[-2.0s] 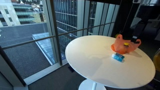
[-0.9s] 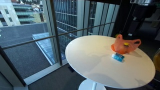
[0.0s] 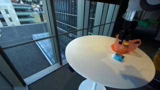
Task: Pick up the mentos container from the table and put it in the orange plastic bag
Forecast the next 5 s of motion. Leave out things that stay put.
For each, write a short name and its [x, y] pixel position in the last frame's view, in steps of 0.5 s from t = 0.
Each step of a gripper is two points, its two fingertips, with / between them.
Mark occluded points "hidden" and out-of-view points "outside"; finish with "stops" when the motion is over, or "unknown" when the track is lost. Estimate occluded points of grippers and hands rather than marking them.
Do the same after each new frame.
blue mentos container: [118, 57] [118, 57] [118, 57] [118, 57] [118, 57] [118, 57] [118, 57] [118, 56] [116, 51] [116, 46] [117, 40]
gripper: [127, 41]/[121, 44] [126, 43]/[119, 46] [125, 43]/[119, 45] [124, 46]/[118, 48] [123, 50]/[116, 53] [124, 53]/[118, 55] [124, 54]/[118, 57] [122, 55]/[118, 57] [120, 51]/[116, 53] [120, 46]/[116, 48] [121, 41]/[117, 42]

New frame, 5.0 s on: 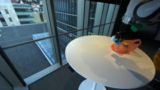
blue mentos container: [117, 40] [119, 34] [122, 31] [125, 33] [126, 37] [125, 40] [123, 40] [122, 40] hidden hidden hidden
gripper: [121, 41]/[117, 42] [123, 35]/[118, 36] [126, 32]/[121, 33] [129, 34]/[124, 34] [130, 38]/[125, 38] [129, 41]/[124, 41] [126, 41]/[121, 41] [125, 41]/[120, 41] [124, 43]/[119, 43] [124, 43]/[119, 43] [126, 42]/[118, 42]

